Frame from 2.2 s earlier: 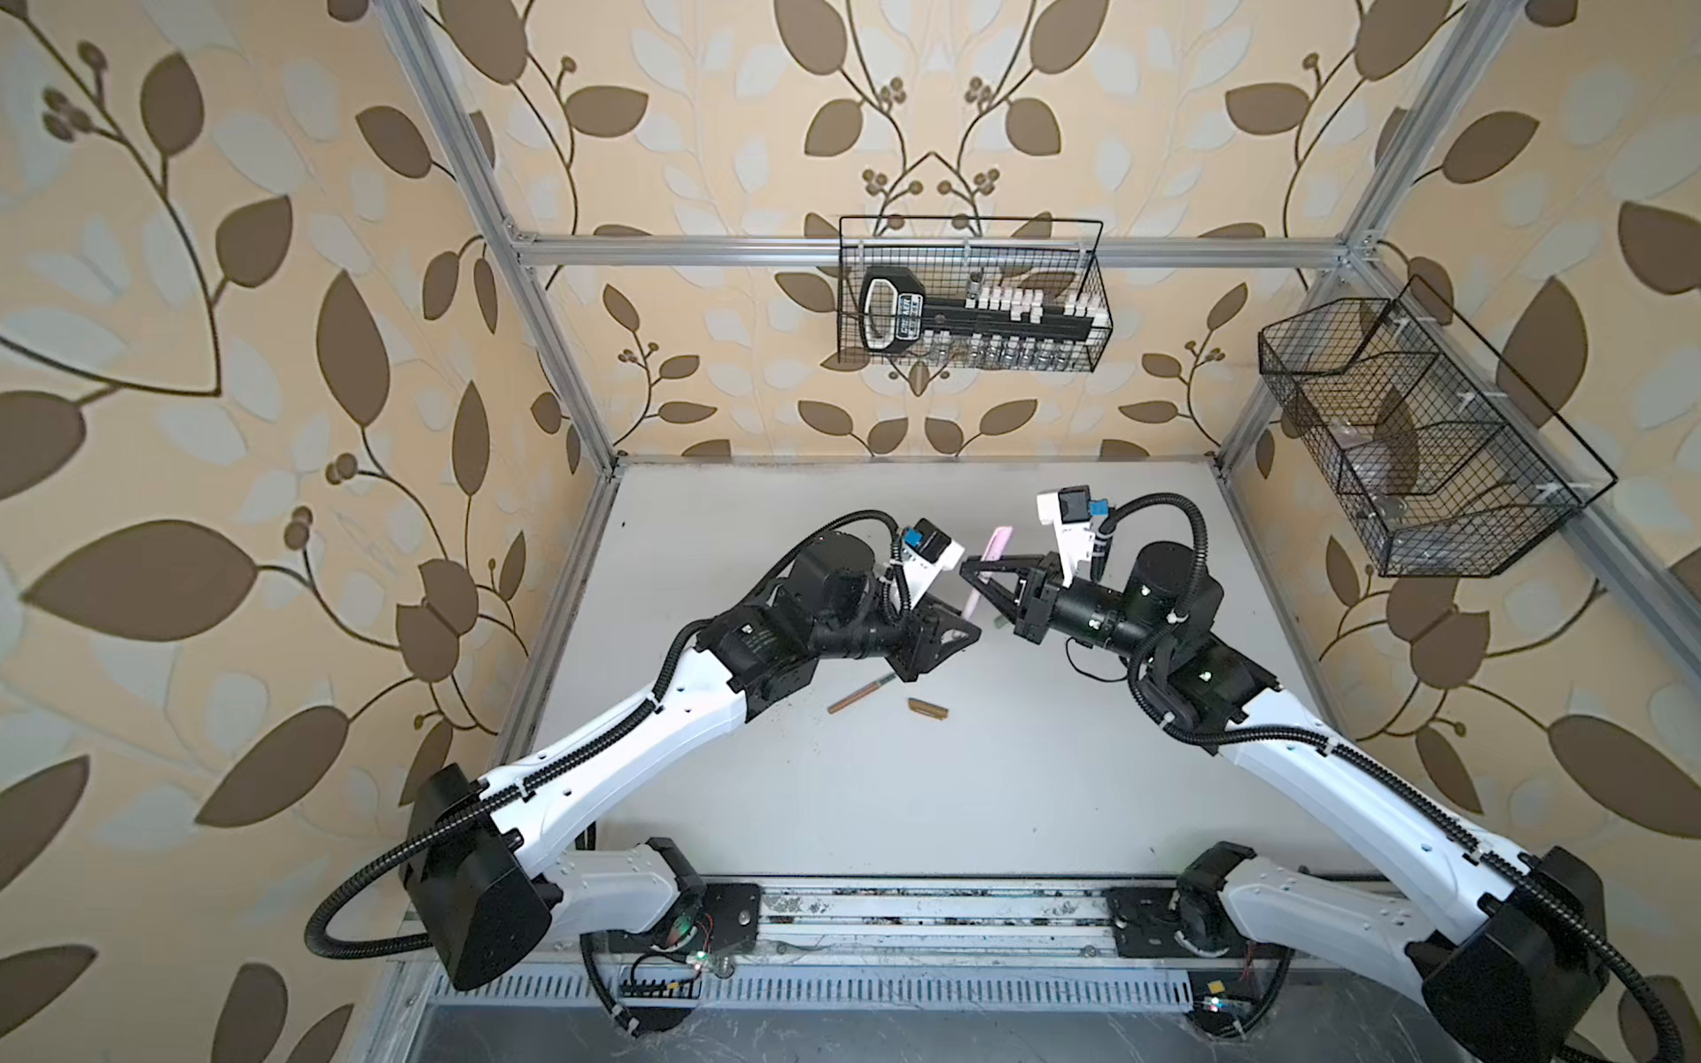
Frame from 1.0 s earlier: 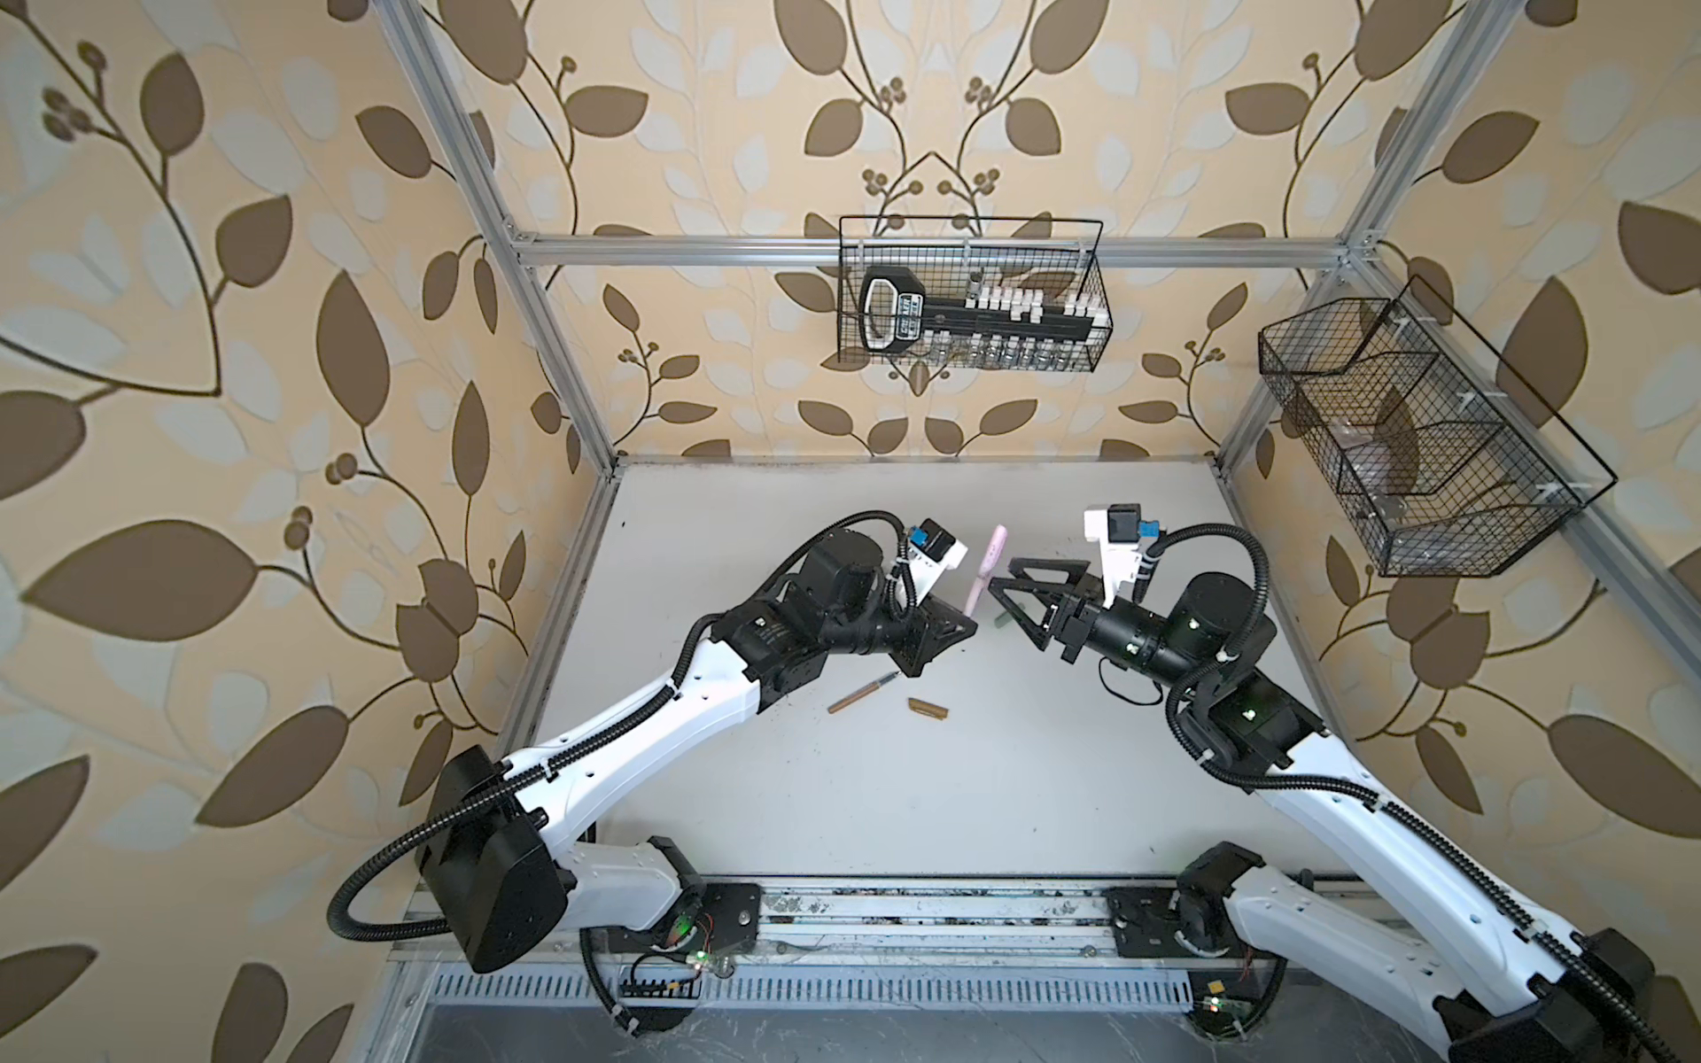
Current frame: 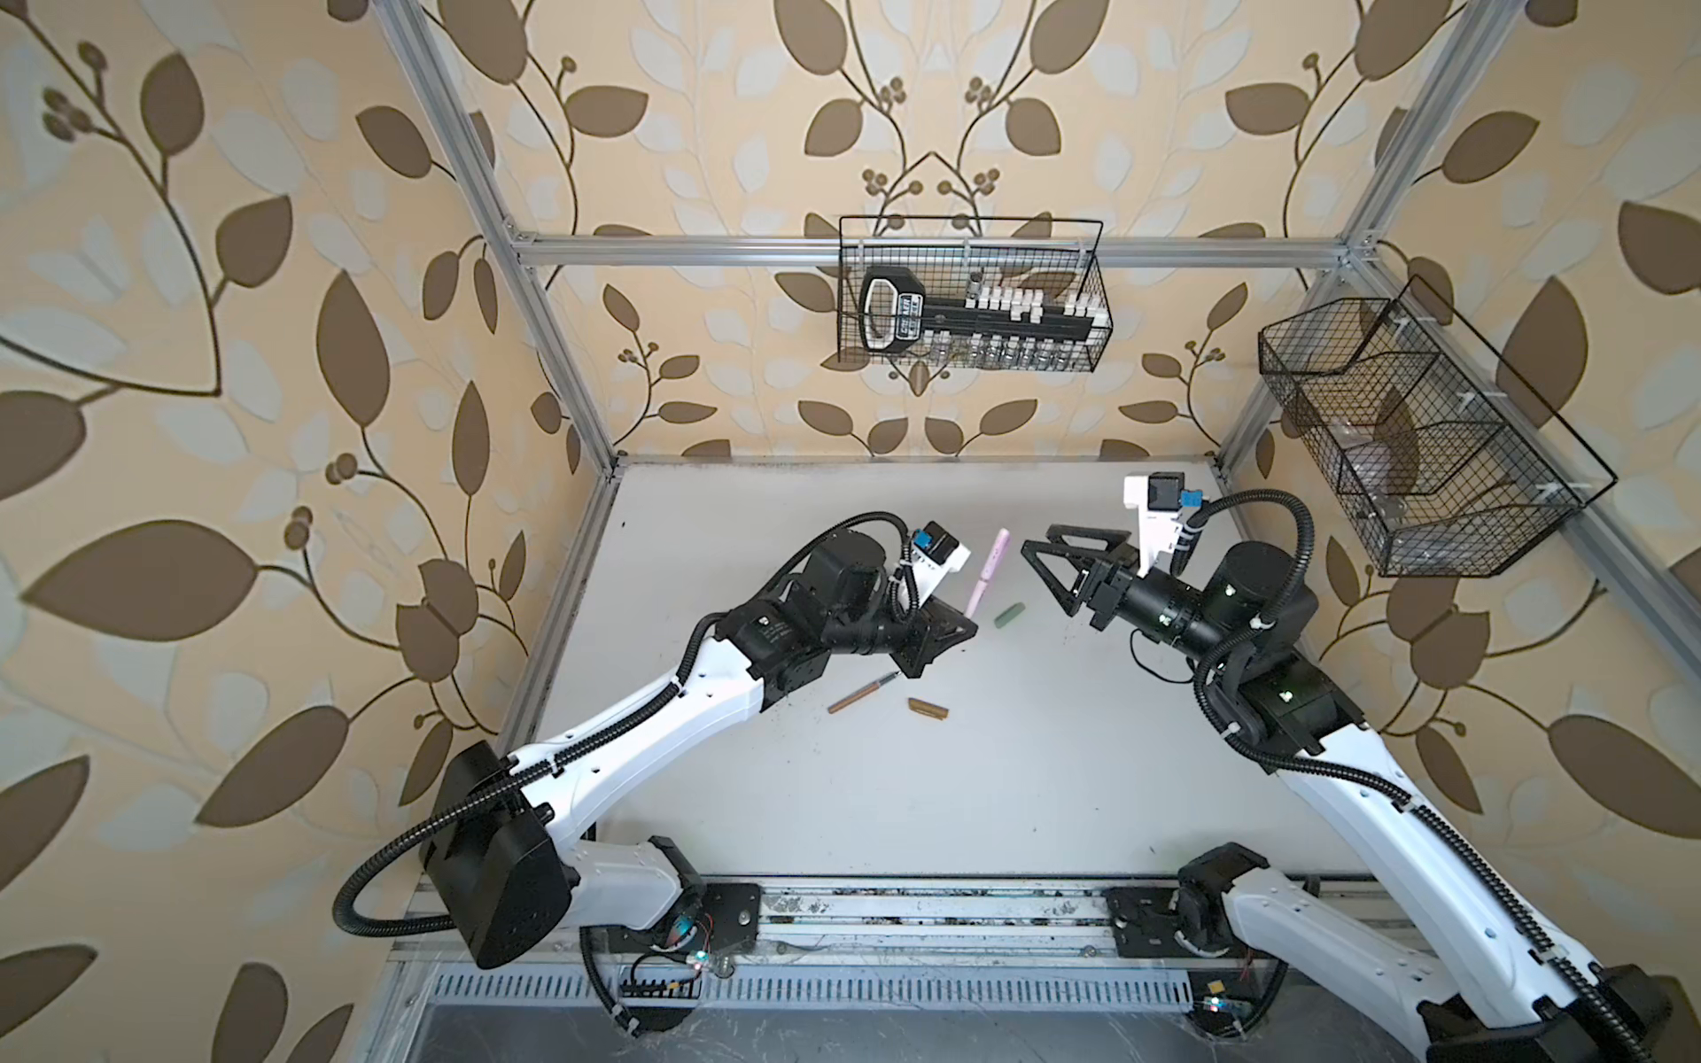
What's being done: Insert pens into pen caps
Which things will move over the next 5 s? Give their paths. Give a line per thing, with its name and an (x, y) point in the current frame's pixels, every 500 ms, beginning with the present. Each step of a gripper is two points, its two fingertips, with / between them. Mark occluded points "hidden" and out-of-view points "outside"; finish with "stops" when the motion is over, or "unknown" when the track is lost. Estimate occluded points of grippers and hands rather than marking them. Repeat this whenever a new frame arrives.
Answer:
pink capped pen: (986, 577) (986, 577) (986, 577) (986, 577) (984, 579) (981, 579) (976, 584) (963, 587) (957, 590) (954, 593) (978, 524)
robot's left gripper: (970, 626)/(974, 630) (970, 626)/(974, 630) (970, 625)/(974, 630) (970, 625)/(974, 630) (970, 626)/(974, 630) (968, 621)/(972, 626) (959, 621)/(963, 625) (948, 627)/(952, 631) (943, 624)/(947, 628) (941, 631)/(945, 634) (966, 576)/(970, 580)
robot's right gripper: (1025, 546)/(1048, 532) (1019, 544)/(1042, 532) (1004, 530)/(1021, 520) (991, 527)/(1004, 518) (986, 533)/(989, 531) (983, 534)/(987, 531) (982, 545)/(985, 543) (966, 555)/(969, 553) (960, 554)/(963, 553) (956, 563)/(959, 562) (978, 584)/(987, 580)

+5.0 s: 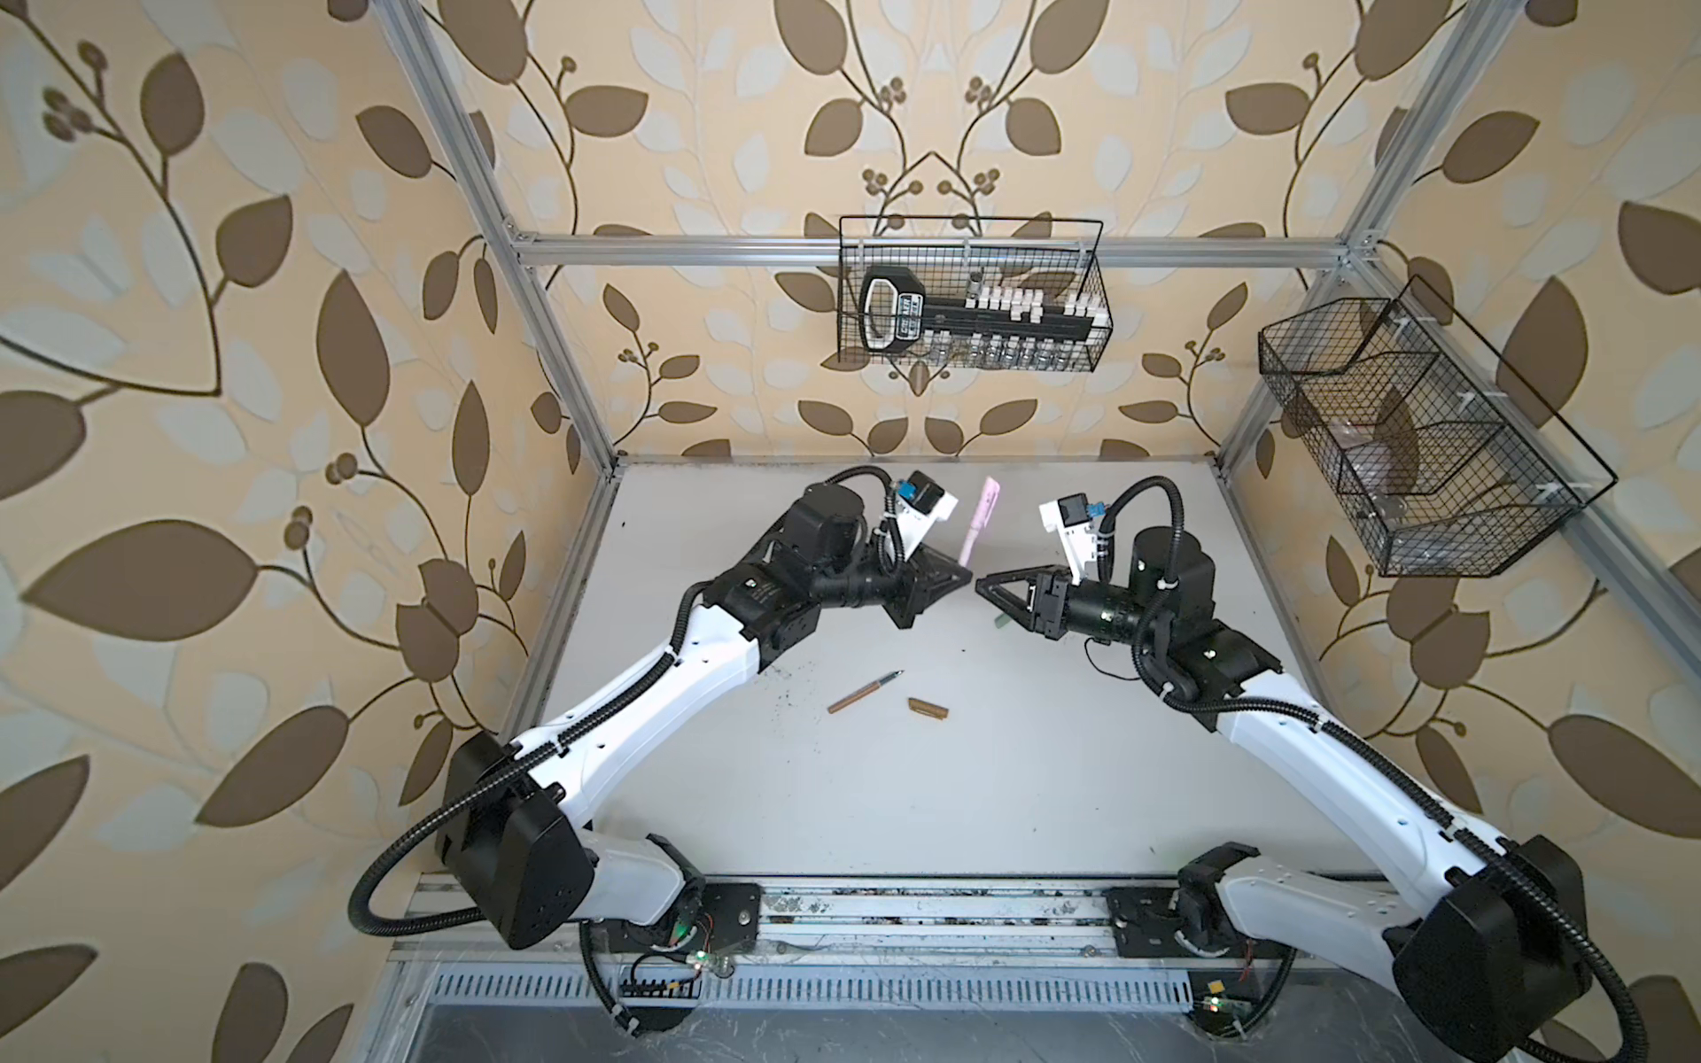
pink capped pen: (978, 524) (975, 531) (983, 541) (984, 548) (980, 556) (978, 573) (978, 585) (978, 585) (997, 582) (991, 654) (999, 617)
robot's left gripper: (966, 575)/(970, 580) (968, 581)/(971, 585) (979, 597)/(982, 601) (980, 600)/(983, 604) (975, 600)/(979, 603) (964, 614)/(968, 617) (969, 616)/(972, 619) (968, 614)/(971, 618) (974, 607)/(977, 610) (943, 556)/(966, 574) (960, 653)/(983, 662)
robot's right gripper: (978, 584)/(987, 580) (1009, 571)/(1025, 560) (1004, 529)/(1015, 514) (980, 519)/(988, 508) (981, 519)/(982, 518) (983, 553)/(985, 552) (984, 556)/(986, 555) (981, 558)/(983, 557) (1007, 554)/(1008, 554) (1003, 607)/(1004, 608) (1018, 568)/(1019, 569)

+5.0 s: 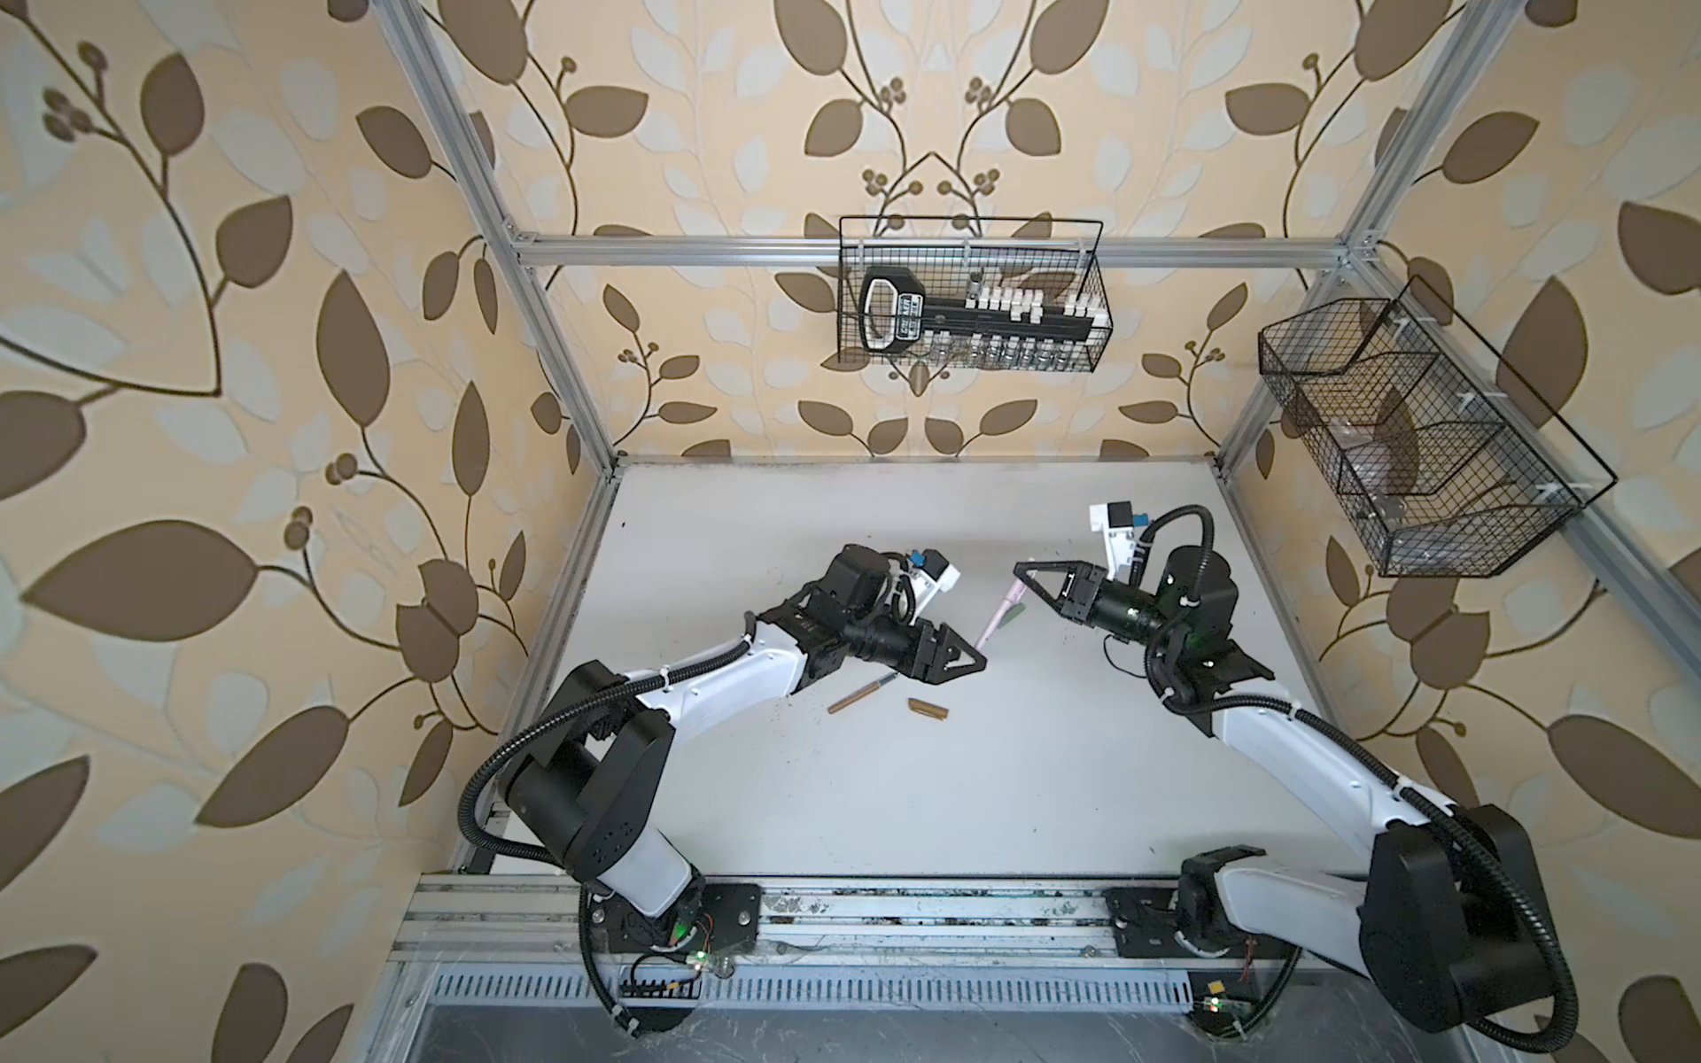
pink capped pen: (999, 617) (1003, 611) (1008, 607) (1010, 601) (1007, 595) (1002, 595) (1010, 578) (1027, 595) (1076, 638) (1116, 654) (1127, 627)
robot's left gripper: (960, 653)/(983, 662) (979, 648)/(989, 653) (983, 649)/(986, 651) (990, 641)/(994, 643) (988, 637)/(992, 639) (977, 628)/(981, 631) (975, 619)/(979, 621) (970, 555)/(994, 569) (852, 602)/(912, 613) (788, 616)/(857, 619) (774, 638)/(843, 641)
robot's right gripper: (1018, 568)/(1019, 569) (1022, 566)/(1023, 567) (1025, 569)/(1026, 570) (1025, 565)/(1027, 566) (1019, 562)/(1021, 562) (1017, 564)/(1019, 564) (1020, 557)/(1022, 557) (1045, 580)/(1048, 580) (1082, 595)/(1085, 595) (1114, 610)/(1118, 610) (1124, 588)/(1127, 588)

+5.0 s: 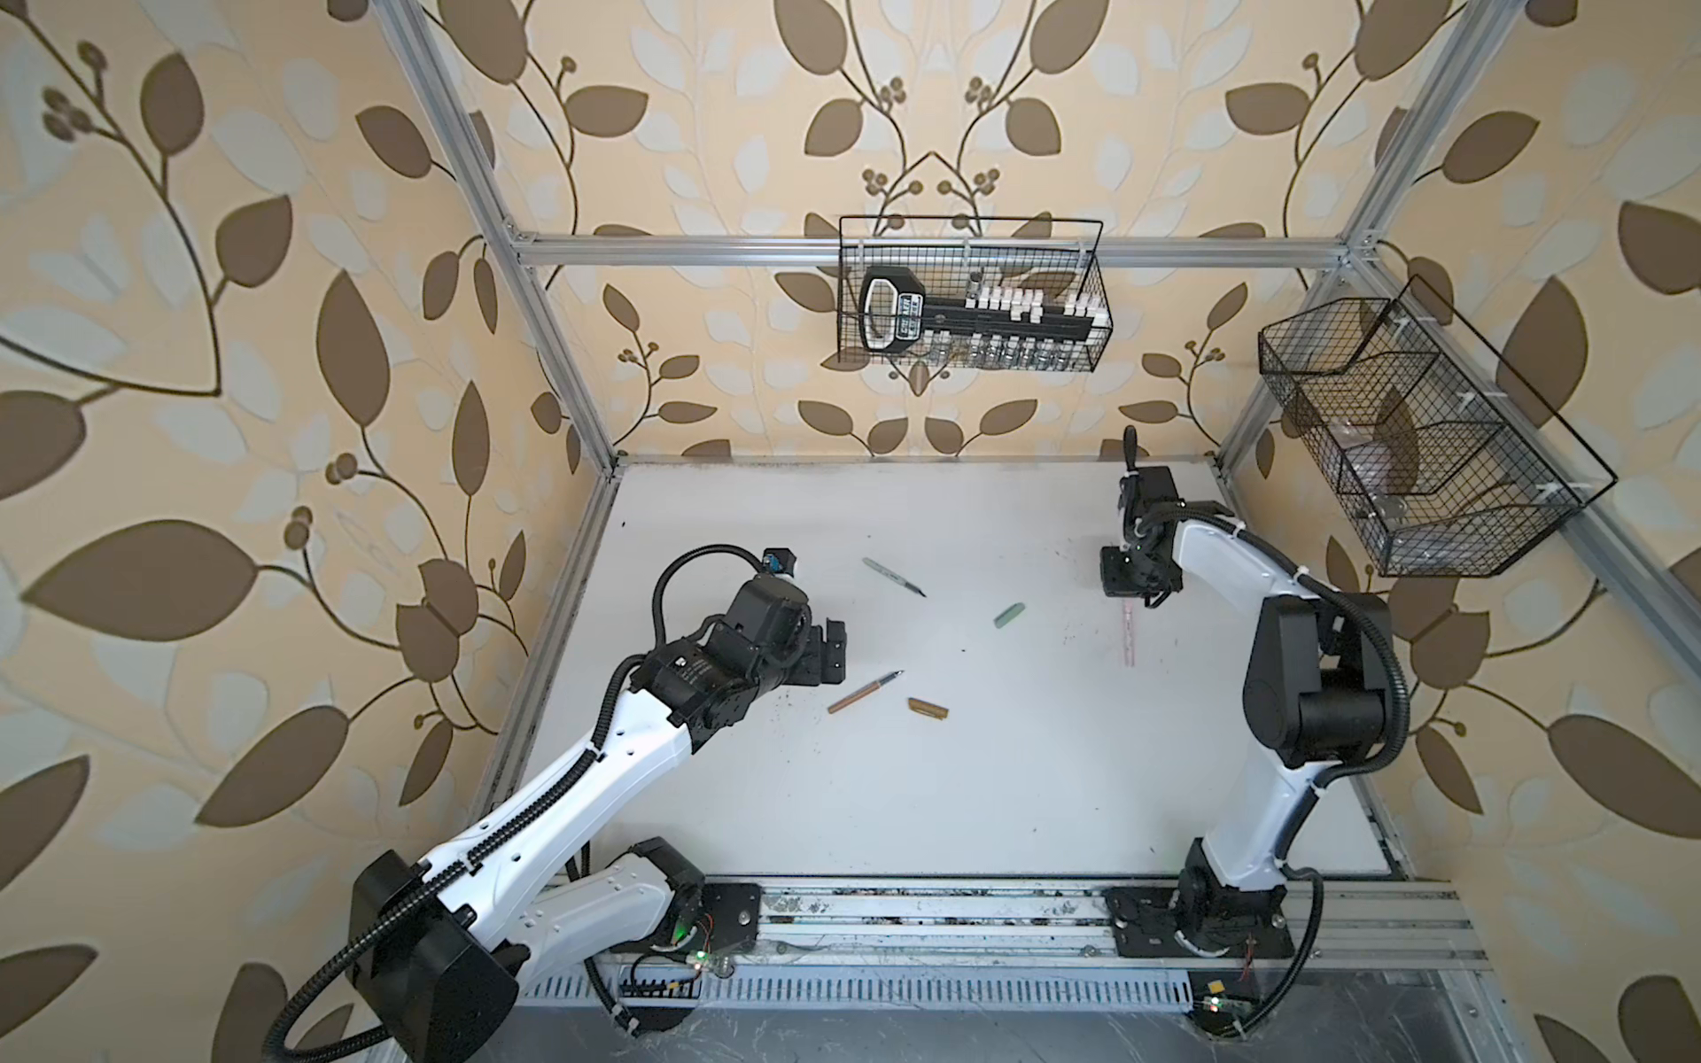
orange-brown pen: (864, 691) (864, 691) (864, 691) (864, 691) (866, 693) (868, 695) (873, 699) (881, 705) stops
robot's left gripper: (774, 638)/(843, 641) (771, 641)/(841, 644) (767, 641)/(837, 644) (792, 660)/(858, 668) (835, 675)/(890, 694) (841, 700)/(890, 718) (860, 728)/(899, 735) (856, 731)/(890, 742) (865, 735)/(891, 746) (872, 736)/(890, 744) (881, 733)/(892, 739)
robot's right gripper: (1124, 588)/(1127, 588) (1112, 596)/(1134, 596) (1107, 567)/(1142, 568) (985, 637)/(1016, 629) (1003, 674)/(1030, 668) (1017, 682)/(1043, 679) stops

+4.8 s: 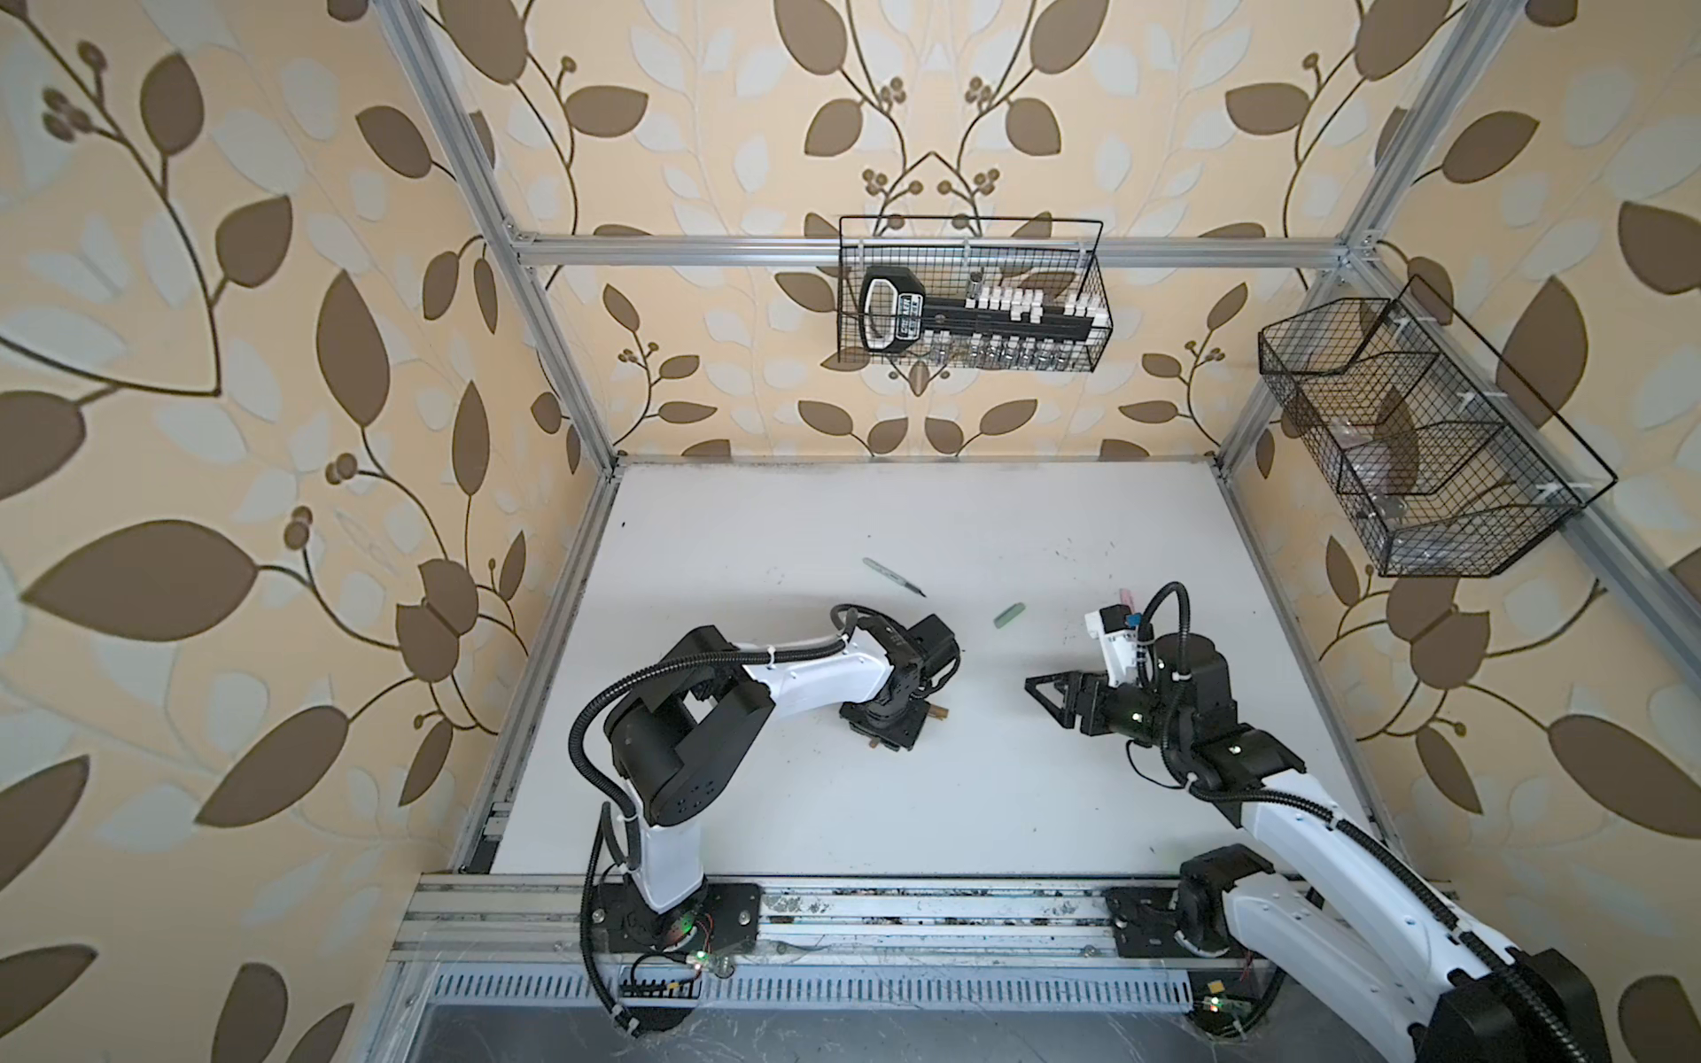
orange-brown pen: (890, 710) (894, 712) (888, 710) hidden hidden (856, 704) (858, 703) (861, 702) (858, 704) hidden hidden
robot's left gripper: (877, 732)/(893, 740) (884, 734)/(890, 737) (870, 727)/(875, 730) (859, 686)/(870, 691) (831, 694)/(870, 710) (830, 713)/(856, 722) (840, 718)/(867, 727) (849, 716)/(865, 721) (846, 724)/(854, 726) (840, 727)/(845, 729) (837, 702)/(842, 703)
robot's right gripper: (1028, 684)/(1054, 683) (1028, 684)/(1055, 683) (1000, 706)/(1032, 699) (926, 706)/(959, 689) (929, 689)/(963, 675) (954, 685)/(989, 674) (952, 684)/(986, 674) (954, 689)/(988, 679) (953, 686)/(986, 677) (952, 695)/(986, 684) (908, 703)/(940, 682)

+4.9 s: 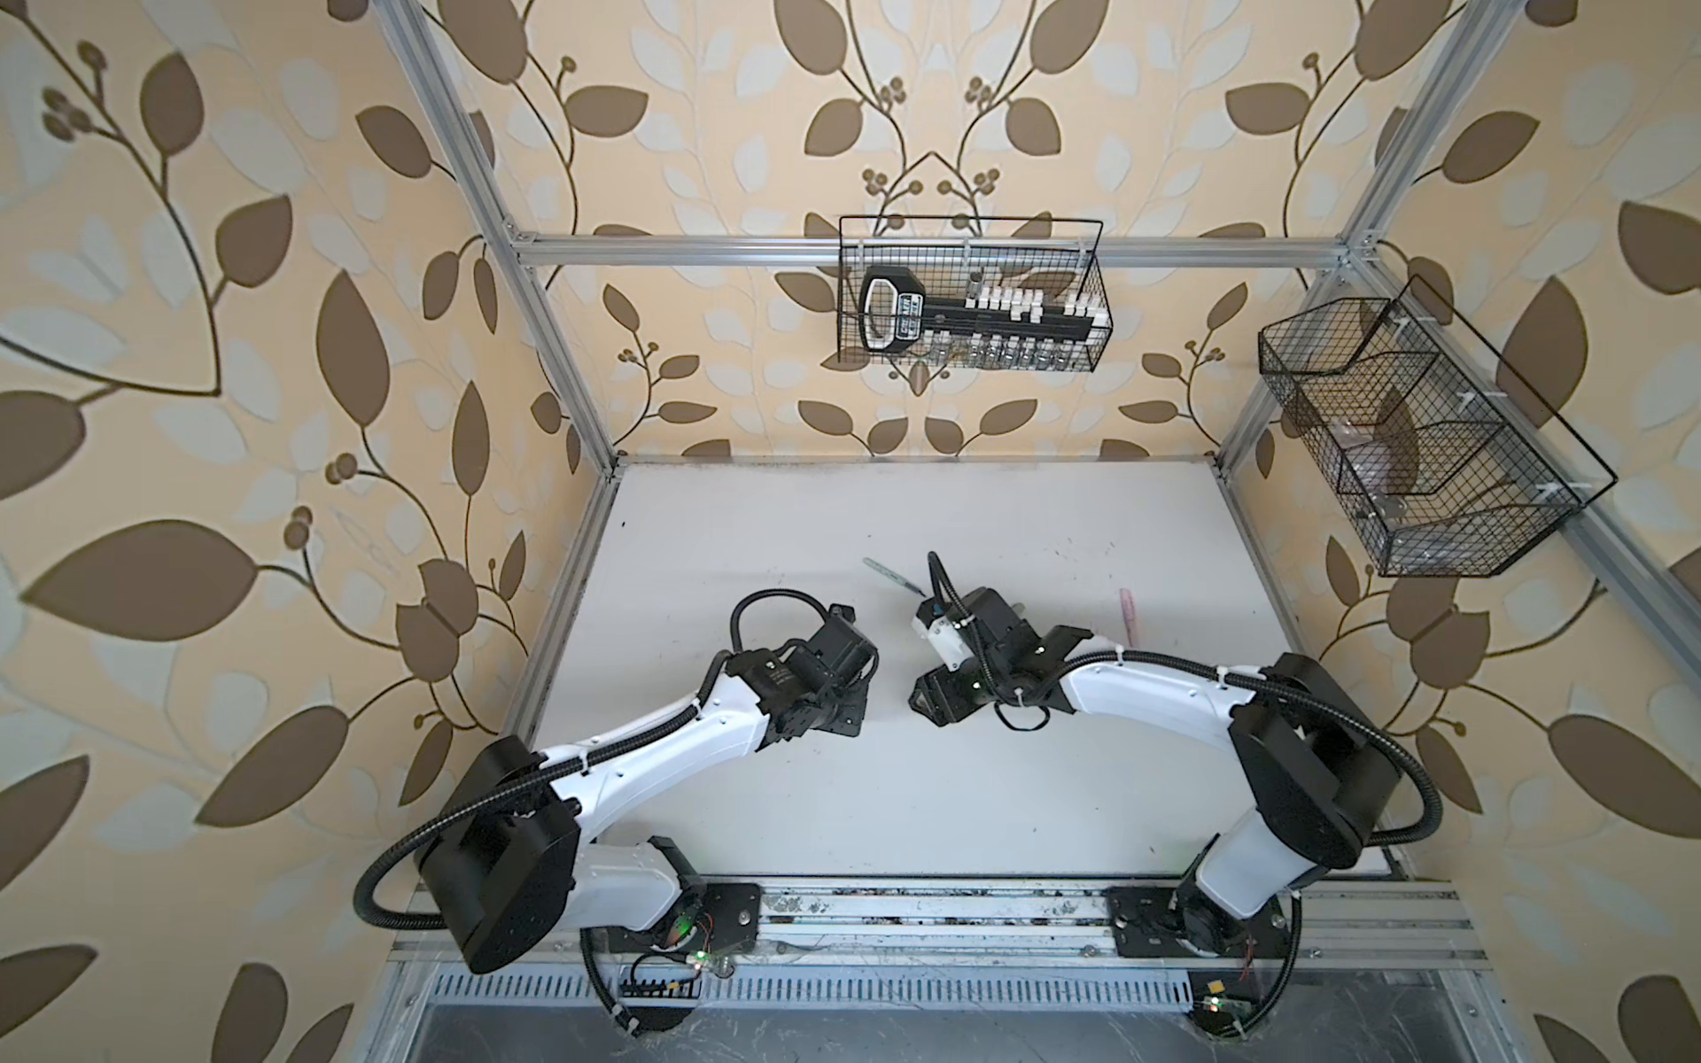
orange-brown pen cap: hidden hidden (954, 702) (955, 701) (957, 699) (958, 702) (960, 702) (961, 701) (967, 683) (973, 643) (980, 603)
robot's left gripper: (838, 703)/(843, 704) (835, 704)/(840, 705) (841, 713)/(846, 715) (847, 727)/(851, 728) (851, 729)/(855, 730) (852, 729)/(856, 731) (852, 729)/(856, 731) (852, 728)/(856, 730) (855, 720)/(859, 722) (874, 692)/(878, 694) (900, 661)/(904, 663)
robot's right gripper: (913, 703)/(946, 684) (924, 710)/(955, 684) (945, 691)/(975, 674) (946, 694)/(973, 682) (953, 685)/(967, 681) (951, 690)/(963, 687) (951, 695)/(964, 692) (954, 697)/(963, 695) (961, 699)/(966, 698) (973, 648)/(977, 647) (981, 595)/(983, 593)

